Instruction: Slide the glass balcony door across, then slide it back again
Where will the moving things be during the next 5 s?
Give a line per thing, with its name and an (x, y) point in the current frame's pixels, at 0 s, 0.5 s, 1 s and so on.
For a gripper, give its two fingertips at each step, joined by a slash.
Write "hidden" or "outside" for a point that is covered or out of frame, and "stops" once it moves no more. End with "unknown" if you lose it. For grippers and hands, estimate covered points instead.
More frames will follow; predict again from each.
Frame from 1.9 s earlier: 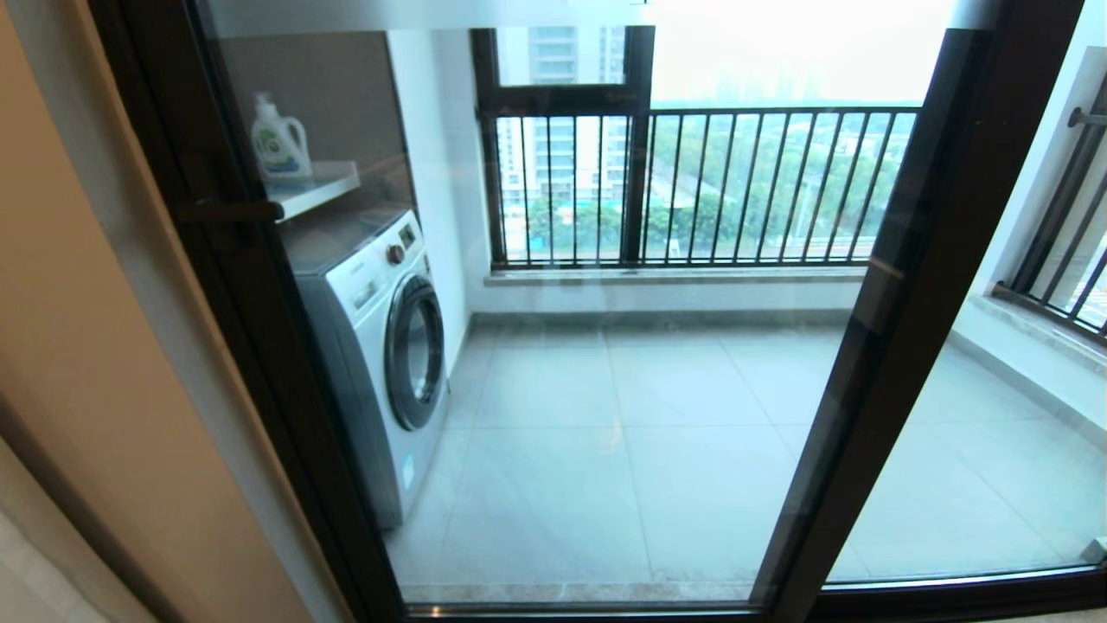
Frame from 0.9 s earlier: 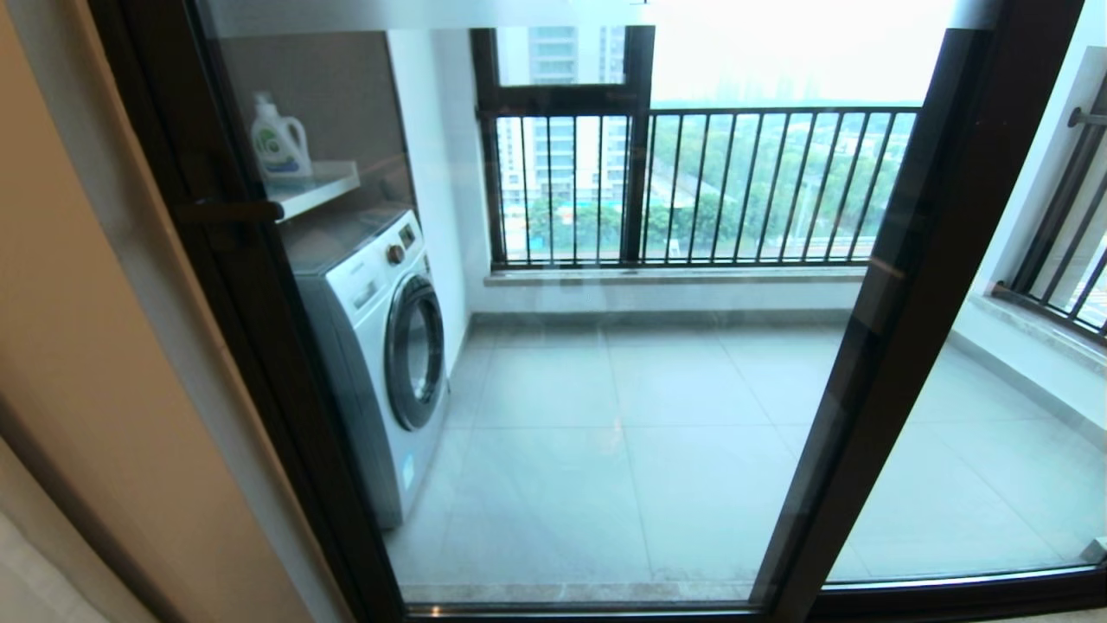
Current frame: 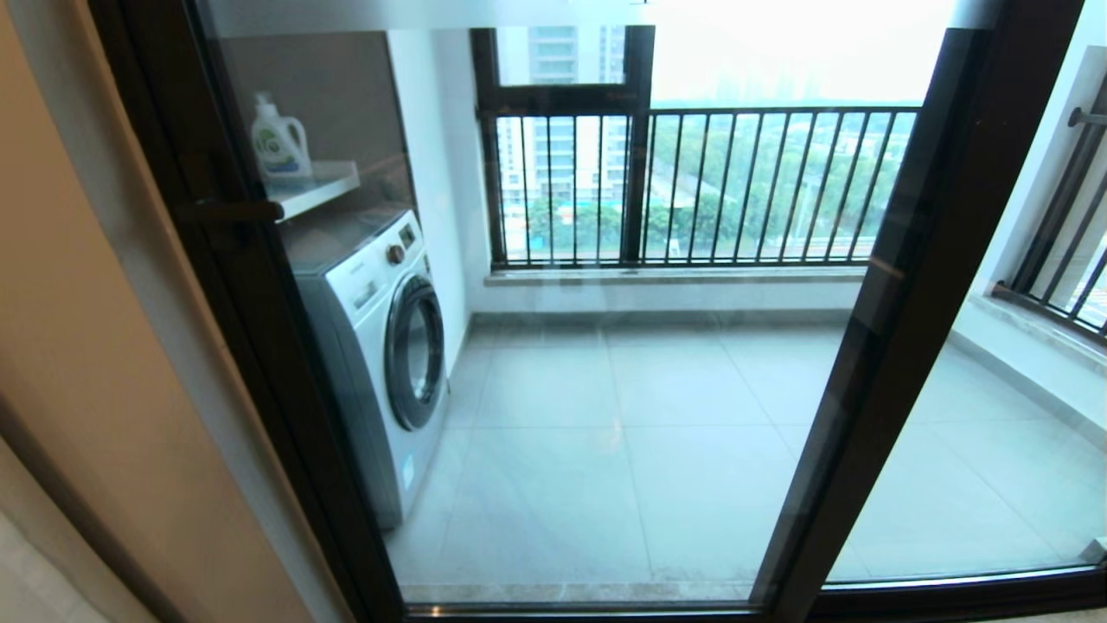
left gripper: outside (156, 173)/(147, 163) (249, 171)/(241, 162) (273, 193)/(264, 184) (281, 227)/(272, 219) (269, 232)/(260, 225) (235, 183)/(228, 175) (253, 185)/(244, 177) (249, 192)/(240, 185) (267, 237)/(258, 231) (267, 247)/(259, 240)

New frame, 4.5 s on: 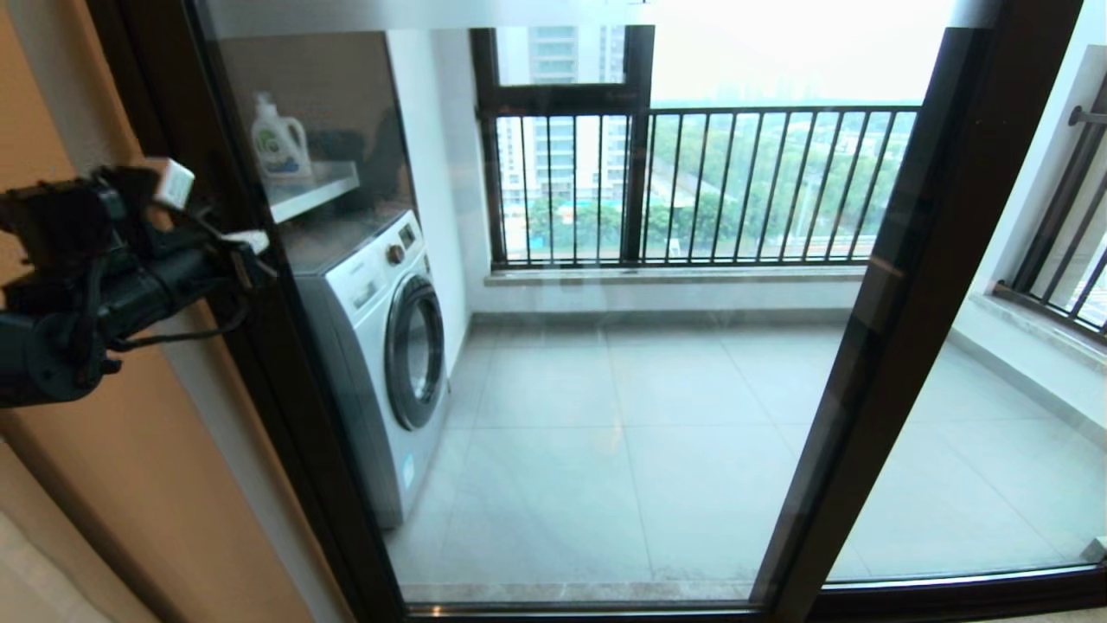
left gripper: (268, 241)/(259, 234) (267, 248)/(259, 241) (266, 255)/(258, 248) (255, 261)/(246, 254) (242, 267)/(233, 260) (231, 271)/(223, 264) (248, 256)/(239, 250) (230, 243)/(222, 236) (200, 229)/(192, 223) (170, 216)/(162, 210) (178, 217)/(169, 212)

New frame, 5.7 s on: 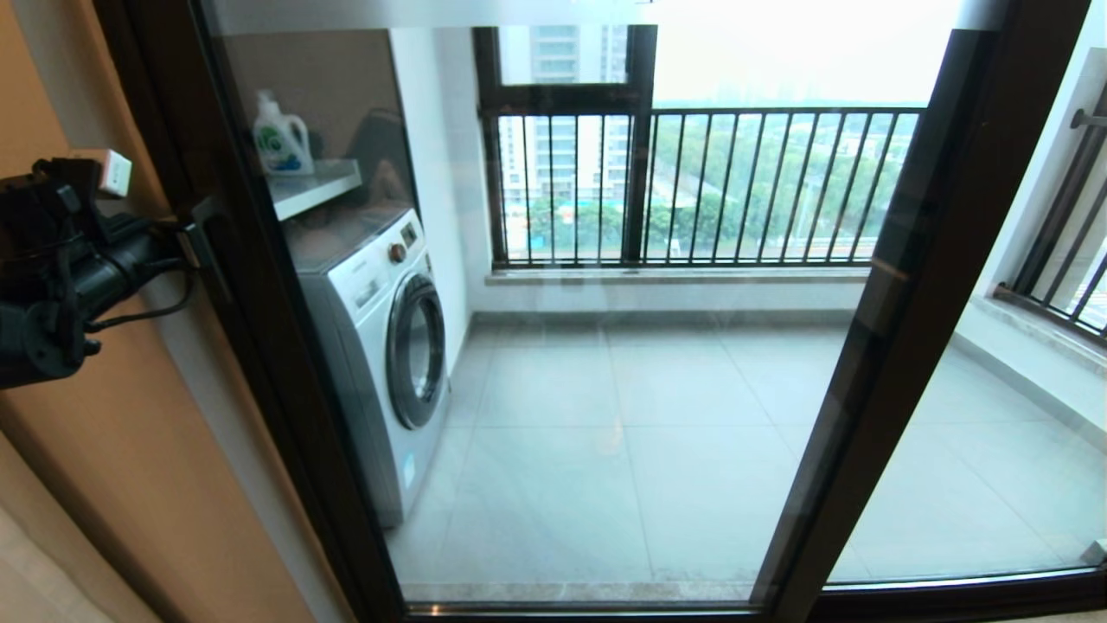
dark-framed sliding glass door: (598, 291) (604, 291) (606, 291) (607, 291) (607, 291) (612, 291) (619, 291) (671, 296) (732, 300) (777, 302) (816, 304)
left gripper: (201, 225)/(192, 218) (205, 224)/(196, 217) (205, 222)/(196, 215) (203, 222)/(194, 215) (201, 222)/(193, 215) (207, 222)/(198, 215) (218, 223)/(209, 216) (299, 218)/(290, 211) (378, 227)/(370, 221) (402, 229)/(394, 222) (406, 227)/(397, 220)

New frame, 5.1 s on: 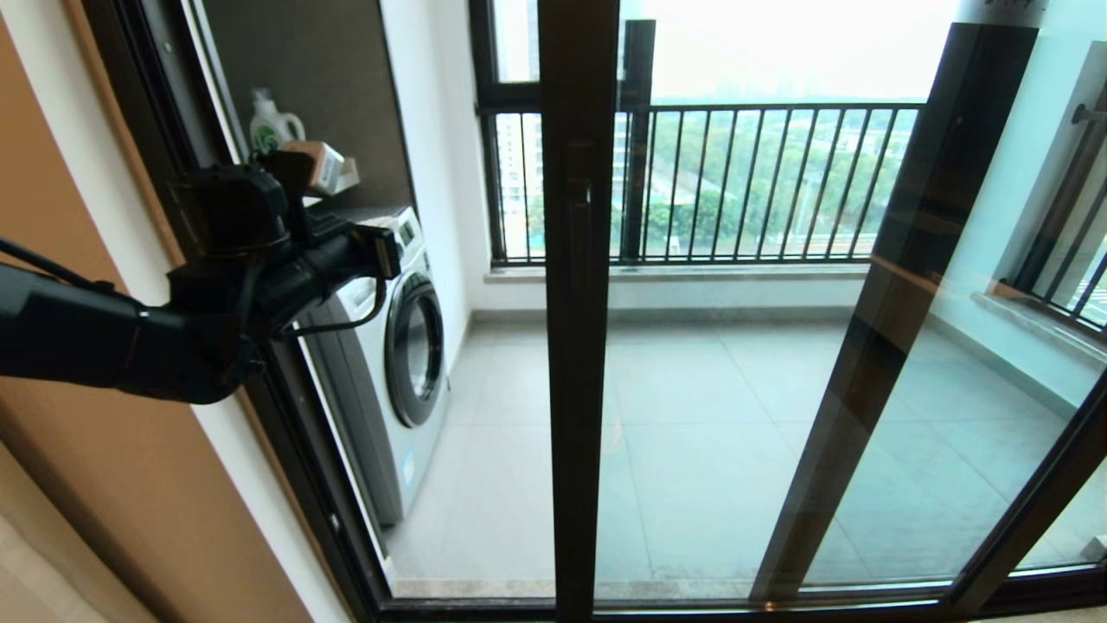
dark-framed sliding glass door: (822, 305) (839, 306) stops
left gripper: (406, 227)/(398, 220) (262, 235)/(252, 225) outside outside outside outside outside outside outside outside outside
right gripper: outside outside outside outside outside outside outside outside outside (989, 216)/(1002, 204) (712, 203)/(724, 194)

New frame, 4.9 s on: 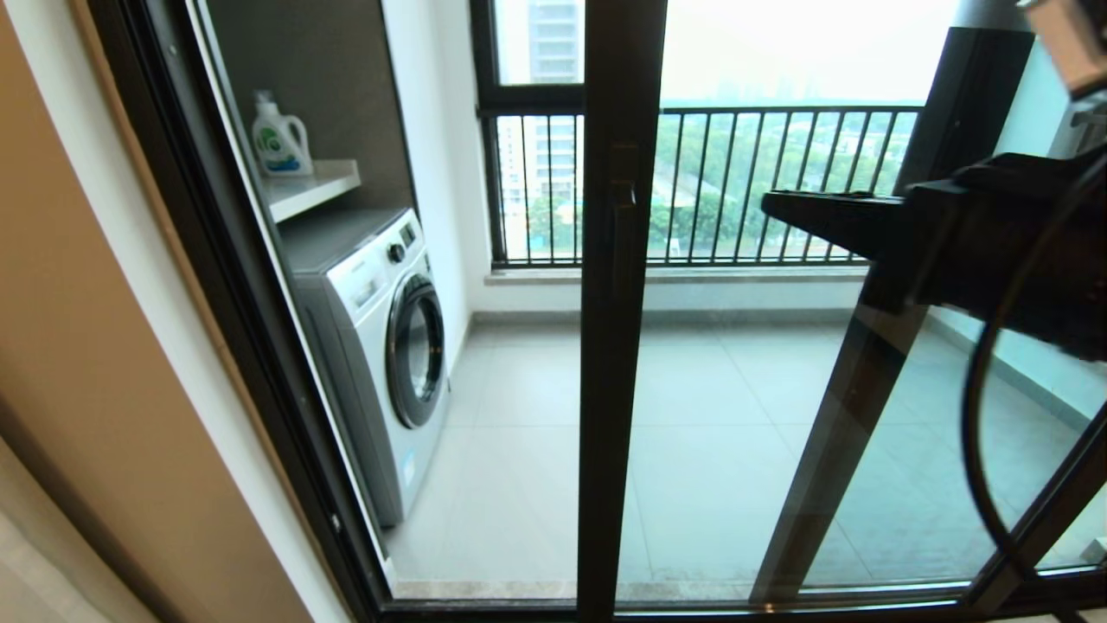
dark-framed sliding glass door: (844, 306) (844, 306) (844, 306) (846, 306) (851, 308) (869, 311) (894, 316) (915, 320) (928, 323) stops
right gripper: (761, 206)/(773, 196) (590, 196)/(602, 189) (593, 201)/(605, 194) (595, 211)/(607, 204) (609, 218)/(621, 211) (654, 215)/(666, 208) (678, 204)/(691, 197) (680, 200)/(692, 193) (715, 208)/(727, 202) (748, 213)/(760, 208) (774, 215)/(786, 210)

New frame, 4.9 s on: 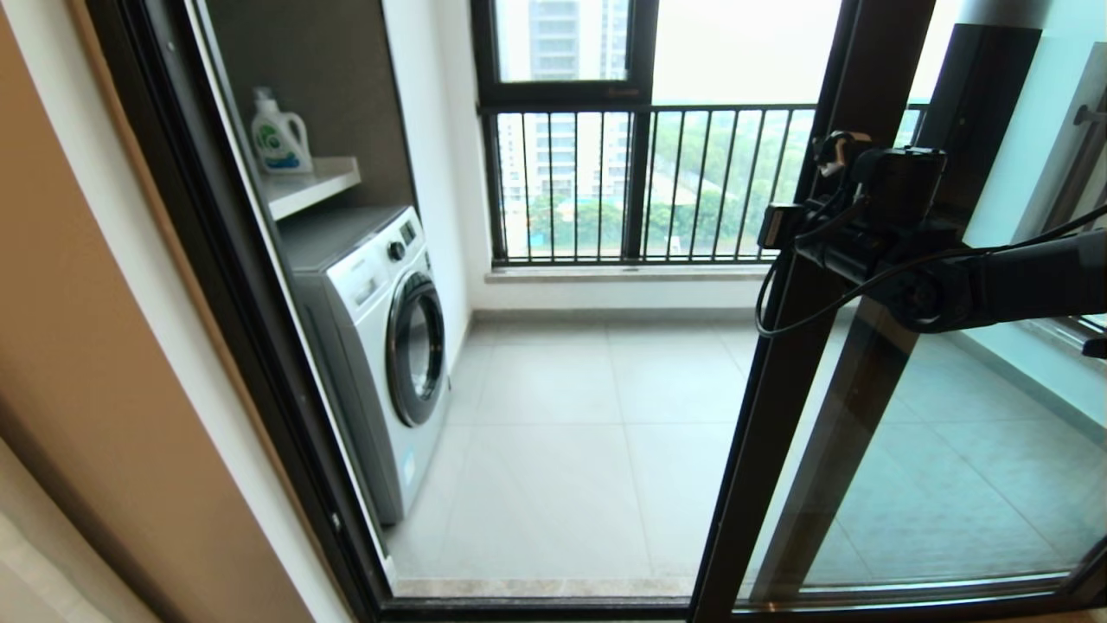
dark-framed sliding glass door: (934, 324) (937, 325) (944, 327) (956, 331) (967, 334) (973, 336) stops
right gripper: (771, 215)/(784, 209) (780, 217)/(792, 212) (791, 216)/(803, 211) (805, 212)/(817, 207) (819, 208)/(831, 202) (825, 208)/(837, 203) (824, 211)/(836, 206) (832, 211)/(844, 206) (838, 212)/(850, 206) (814, 212)/(826, 207) (821, 208)/(833, 203)

